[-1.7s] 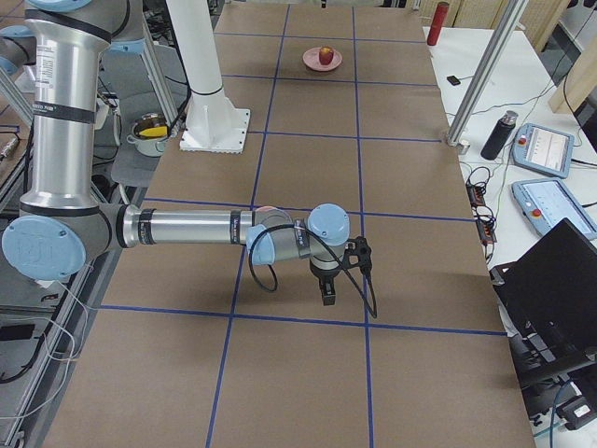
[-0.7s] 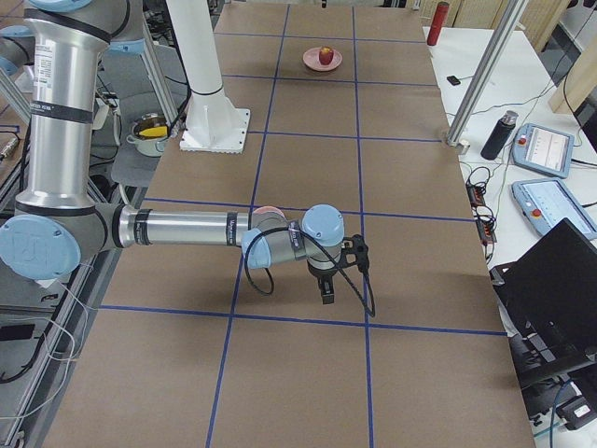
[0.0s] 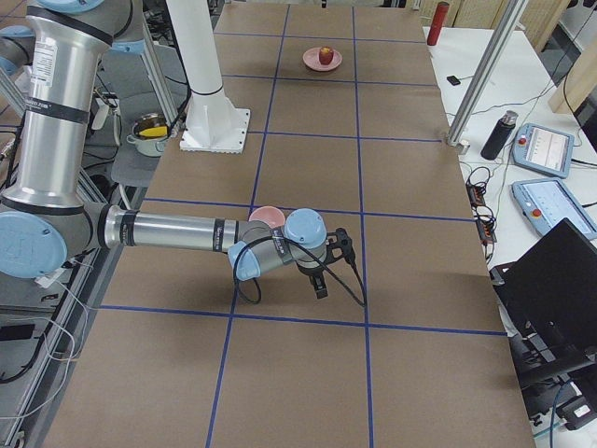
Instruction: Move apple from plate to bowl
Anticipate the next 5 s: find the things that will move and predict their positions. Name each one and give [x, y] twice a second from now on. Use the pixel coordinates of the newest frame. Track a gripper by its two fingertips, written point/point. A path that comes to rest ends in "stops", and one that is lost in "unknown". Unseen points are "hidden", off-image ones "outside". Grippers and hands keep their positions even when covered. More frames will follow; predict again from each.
pink bowl: [267, 220] hidden hidden hidden hidden hidden hidden hidden [343, 135] [347, 133] [352, 130]
left gripper: outside outside outside outside outside outside outside [322, 9]/[323, 6] [326, 22]/[327, 17] [327, 37]/[328, 32] [324, 49]/[325, 44]
right gripper: [322, 298]/[321, 289] [308, 285]/[307, 277] [294, 273]/[293, 264] [284, 265]/[284, 257] [276, 259]/[277, 251] [278, 248]/[279, 240] [287, 230]/[289, 224] [297, 213]/[298, 208] [324, 171]/[326, 167] [343, 146]/[344, 142] [347, 142]/[349, 138]

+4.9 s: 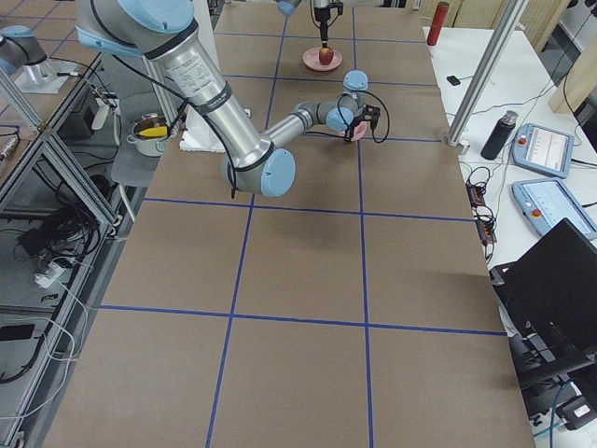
red apple: [326, 55] [326, 55] [326, 55] [326, 56] [326, 57] [331, 69] [338, 85] [342, 99] [346, 112] [350, 124] [351, 128]
left gripper: [325, 49]/[326, 43] [323, 52]/[324, 47] [323, 56]/[324, 50] [324, 57]/[325, 51] [324, 59]/[325, 53] [330, 72]/[331, 65] [337, 88]/[337, 81] [343, 102]/[343, 95] [348, 115]/[348, 108] [353, 128]/[352, 121] [353, 130]/[353, 123]
right gripper: [347, 142]/[349, 138] [346, 144]/[349, 139] [345, 148]/[348, 143] [341, 160]/[344, 155] [337, 172]/[340, 166] [333, 207]/[335, 201] [329, 249]/[330, 242] [327, 271]/[327, 263] [327, 275]/[327, 267] stops

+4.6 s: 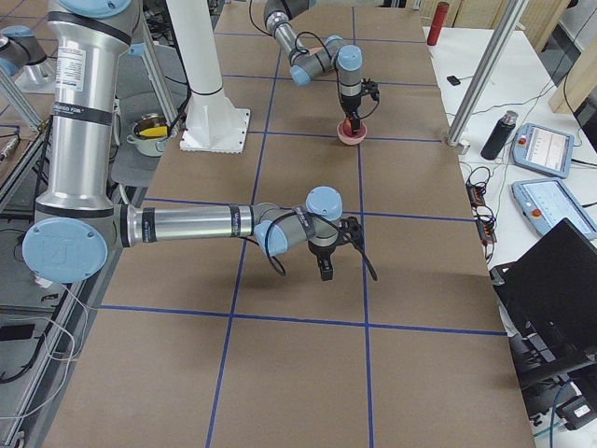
left gripper: [354, 132]/[354, 124] [353, 130]/[352, 122] [351, 127]/[351, 121] [350, 125]/[350, 119] [344, 82]/[344, 76] [337, 34]/[337, 29] [338, 19]/[339, 14] outside outside outside outside
right gripper: [326, 280]/[326, 272] [327, 279]/[327, 271] [328, 279]/[327, 270] [328, 278]/[327, 270] [342, 284]/[341, 275] [356, 290]/[355, 282] [362, 300]/[361, 292] [365, 305]/[363, 296] [367, 309]/[365, 301] [366, 306]/[365, 298] [366, 304]/[365, 296]

